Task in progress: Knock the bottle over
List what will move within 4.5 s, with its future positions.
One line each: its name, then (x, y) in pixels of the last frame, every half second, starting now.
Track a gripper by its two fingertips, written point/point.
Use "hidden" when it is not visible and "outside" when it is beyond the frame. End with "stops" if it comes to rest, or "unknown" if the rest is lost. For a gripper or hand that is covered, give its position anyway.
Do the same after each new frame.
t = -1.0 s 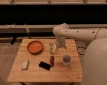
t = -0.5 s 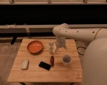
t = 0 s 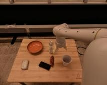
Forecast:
small white bottle: (51, 47) (51, 47) (51, 47) (51, 47) (51, 47) (51, 47) (51, 47) (51, 47) (50, 48) (45, 55)
robot's right gripper: (54, 53)/(65, 50) (54, 53)/(65, 50) (54, 53)/(65, 50) (54, 51)/(65, 48) (49, 47)/(60, 43) (47, 46)/(57, 42) (46, 45)/(56, 41) (45, 45)/(54, 40) (41, 50)/(50, 44) (37, 56)/(46, 49)

